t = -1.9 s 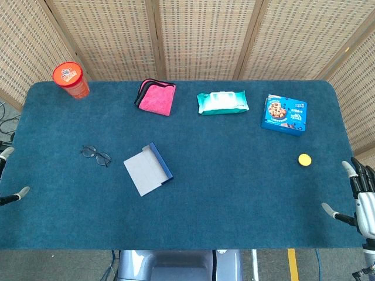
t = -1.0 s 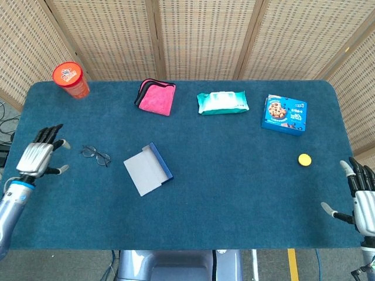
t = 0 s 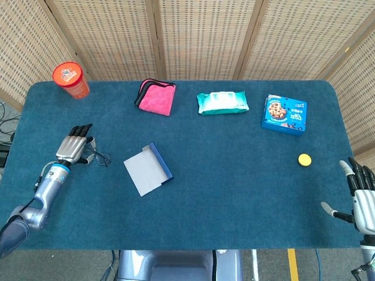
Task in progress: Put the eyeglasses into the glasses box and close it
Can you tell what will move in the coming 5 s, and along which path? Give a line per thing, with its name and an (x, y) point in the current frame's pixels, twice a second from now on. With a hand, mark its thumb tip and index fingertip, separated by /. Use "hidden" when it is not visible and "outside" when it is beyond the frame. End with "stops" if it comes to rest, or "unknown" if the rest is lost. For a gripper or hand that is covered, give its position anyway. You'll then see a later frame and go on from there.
thin-framed eyeglasses: (96, 156) (97, 156) (96, 153) (99, 153) (127, 166) (147, 169) (155, 166) stops
left robot hand: (93, 155)/(94, 148) (96, 154)/(97, 149) (95, 153)/(96, 149) (98, 152)/(99, 148) (125, 165)/(128, 160) (145, 167)/(149, 163) (154, 165)/(159, 160) (154, 164)/(158, 159) (148, 164)/(166, 143) (136, 167)/(150, 147) (117, 176)/(128, 164)

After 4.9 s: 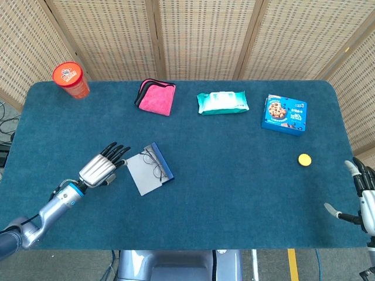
thin-framed eyeglasses: (154, 164) (154, 164) (154, 164) (154, 164) (154, 164) (154, 164) (150, 166) (140, 170) (131, 173) hidden hidden
blue glasses box: (149, 169) (149, 169) (149, 169) (149, 169) (148, 168) (148, 167) (147, 168) (140, 170) (132, 173) (134, 174) (138, 173)
left robot hand: (115, 175)/(127, 163) (122, 178)/(131, 166) (127, 179)/(136, 168) (131, 178)/(139, 167) (132, 177)/(139, 166) (133, 176)/(140, 166) (134, 174)/(139, 165) (129, 172)/(133, 165) (120, 173)/(125, 166) (125, 172)/(130, 166) (131, 169)/(137, 163)

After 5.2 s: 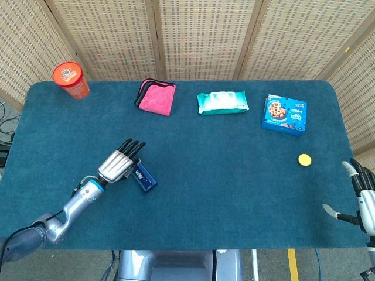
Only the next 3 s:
left robot hand: (132, 168)/(138, 162) (127, 171)/(144, 149) (124, 178)/(146, 156) (132, 180)/(152, 162) (134, 180)/(152, 164) (114, 176)/(131, 148) (86, 168)/(95, 128)

